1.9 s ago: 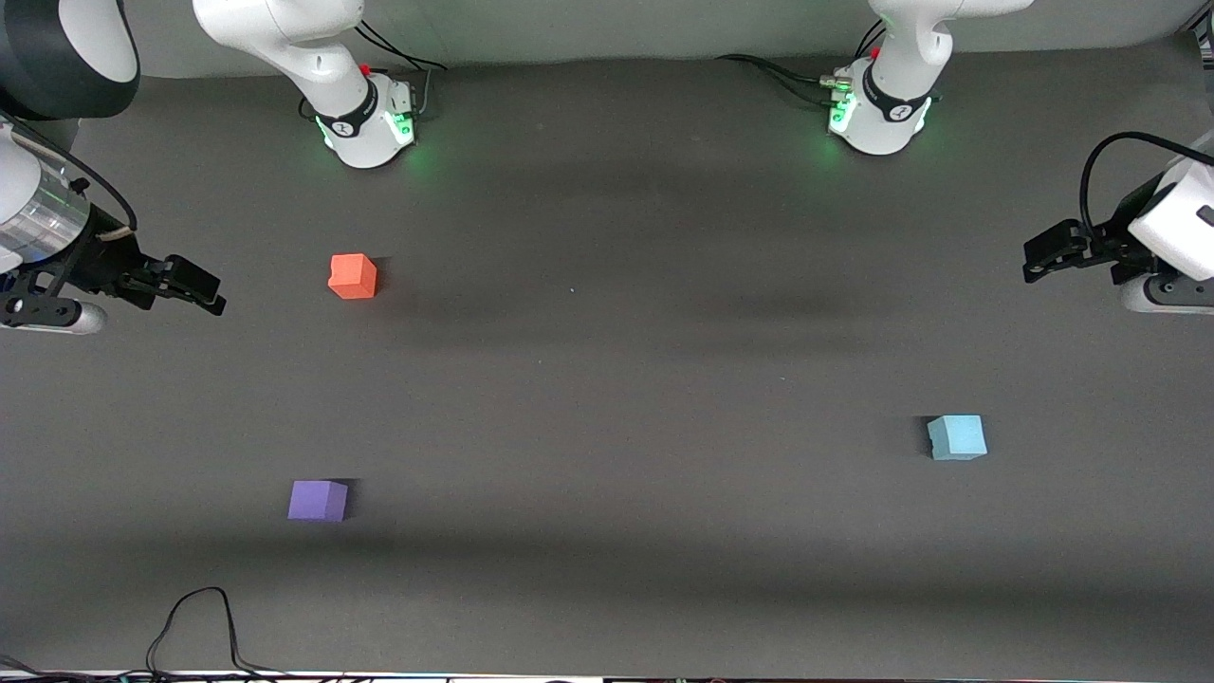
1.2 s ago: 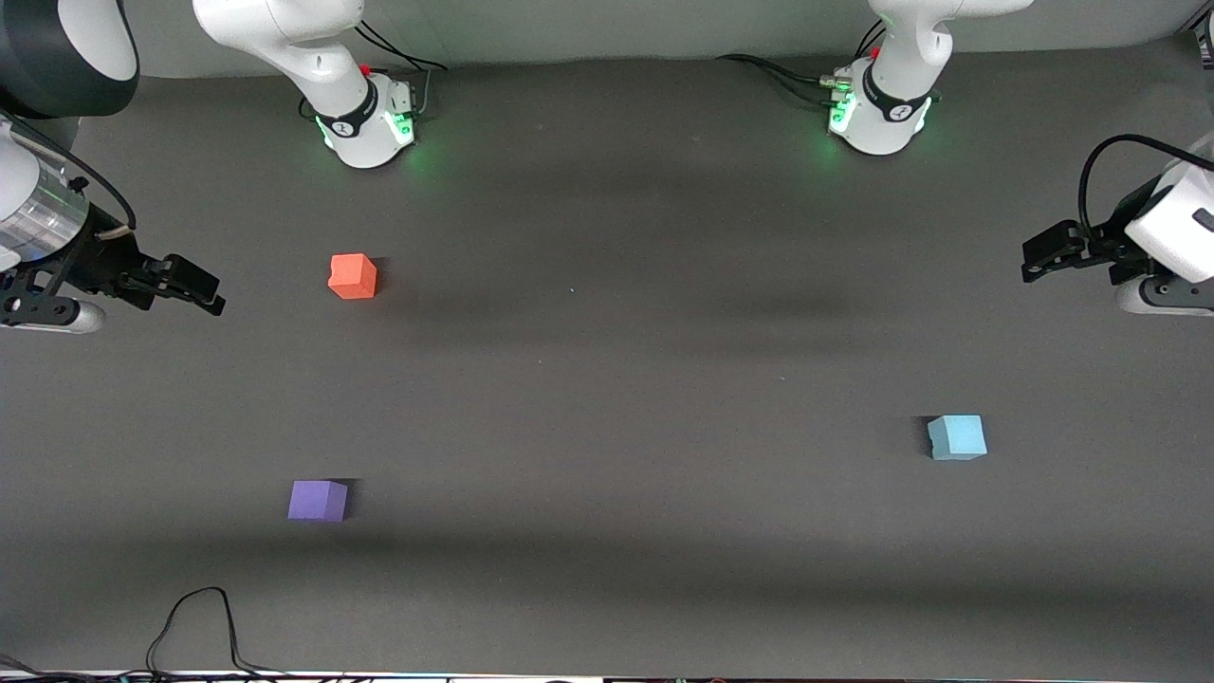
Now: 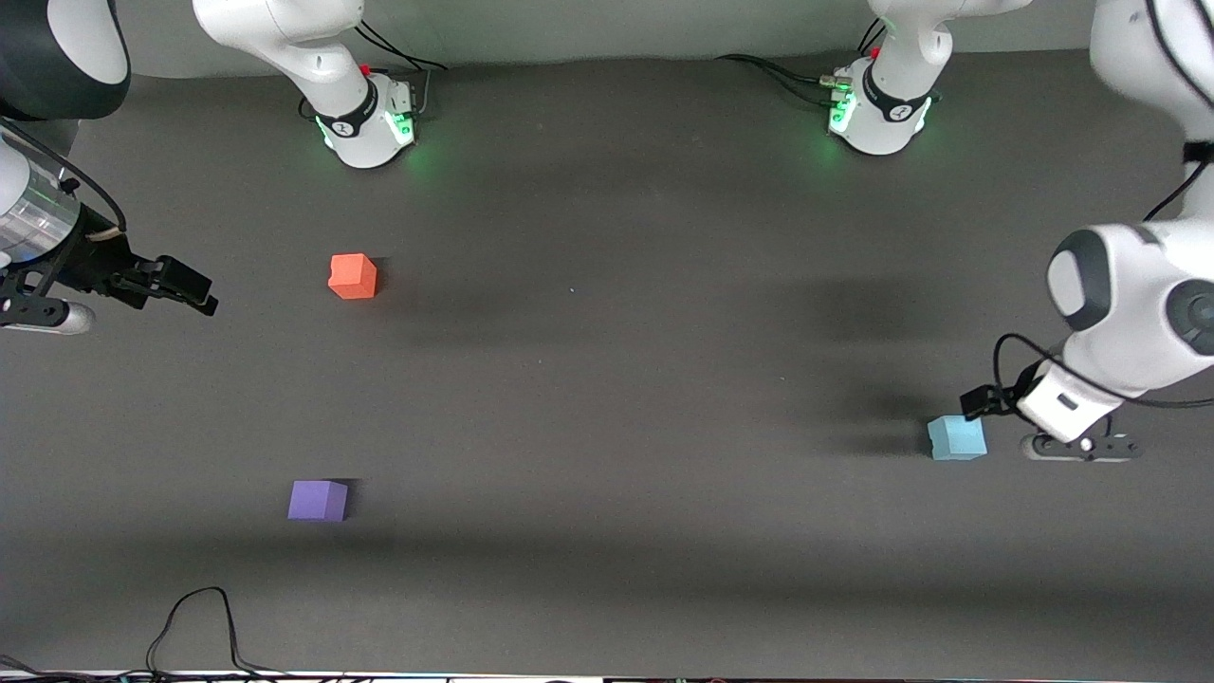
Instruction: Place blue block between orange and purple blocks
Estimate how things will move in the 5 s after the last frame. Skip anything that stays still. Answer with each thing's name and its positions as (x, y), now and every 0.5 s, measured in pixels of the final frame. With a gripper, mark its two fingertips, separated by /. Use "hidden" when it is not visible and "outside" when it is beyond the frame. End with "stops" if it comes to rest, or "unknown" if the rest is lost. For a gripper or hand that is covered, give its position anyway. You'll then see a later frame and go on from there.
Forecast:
light blue block: (956, 436) (956, 436) (956, 436) (962, 439) (1003, 431) (970, 413) hidden (579, 311) (572, 319) stops
robot's left gripper: (971, 415)/(1031, 415) (940, 445)/(995, 445) (934, 443)/(987, 443) (942, 445)/(973, 445) (993, 444)/(1028, 443) (963, 419)/(1000, 420) (725, 368)/(760, 363) (567, 316)/(598, 311) (550, 329)/(577, 326) (551, 333)/(582, 330) (542, 339)/(592, 334)

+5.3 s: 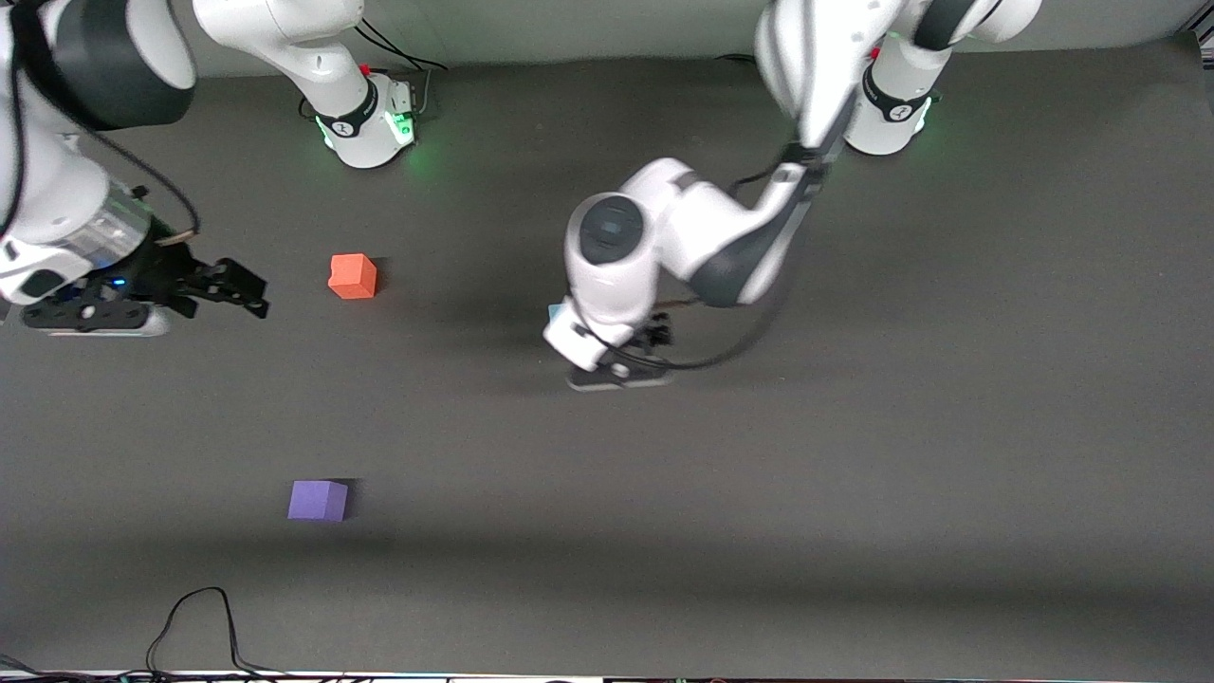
light blue block: (567, 324) (567, 324) (567, 324) (567, 324) (567, 324) (567, 324) (567, 324) (560, 330) (481, 353) (376, 373) (338, 380)
robot's left gripper: (586, 356)/(645, 351) (810, 402)/(875, 401) (954, 363)/(1028, 364) (1025, 314)/(1105, 319) (1036, 290)/(1121, 296) (1038, 286)/(1123, 291) stops
robot's right gripper: (200, 311)/(265, 311) (353, 288)/(419, 286) (463, 316)/(523, 311) (530, 325)/(584, 325) (539, 326)/(589, 325) (539, 329)/(588, 330) (540, 327)/(586, 329) (547, 333)/(574, 335) (481, 351)/(511, 351) (315, 381)/(348, 380) (326, 382)/(354, 380)

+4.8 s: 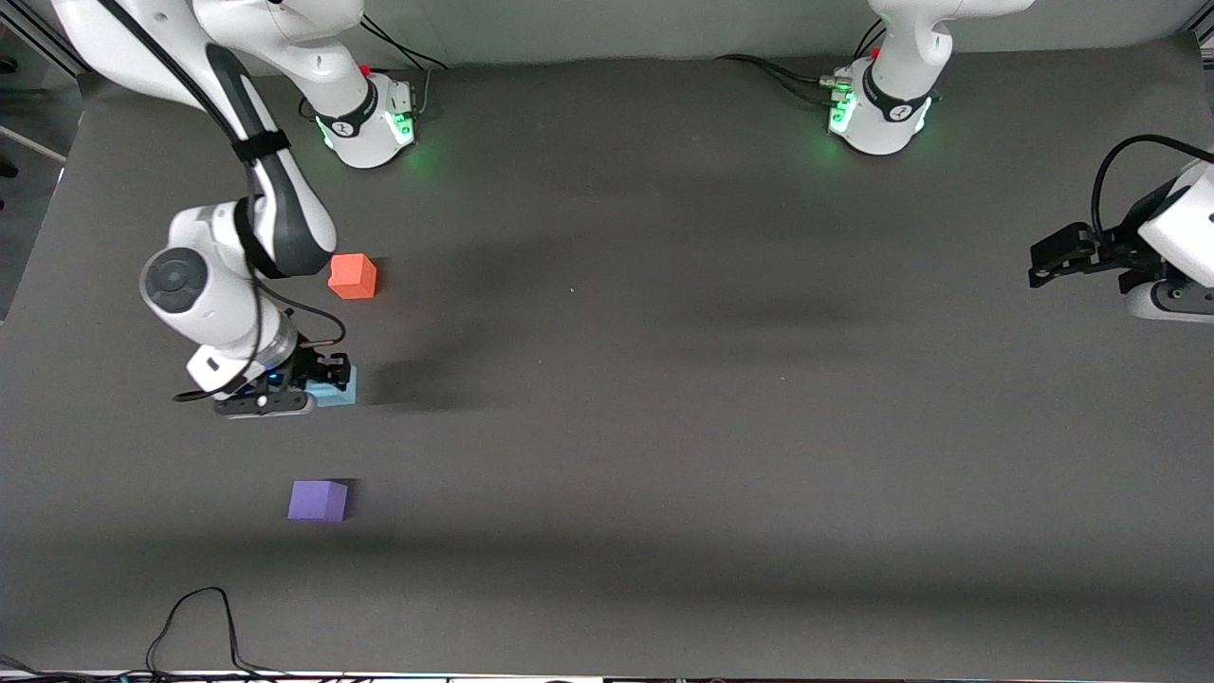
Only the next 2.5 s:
robot's right gripper: (310, 387)/(340, 385) (329, 379)/(358, 377) (327, 380)/(361, 378) (323, 381)/(355, 379) (309, 384)/(357, 382) (276, 383)/(329, 380)

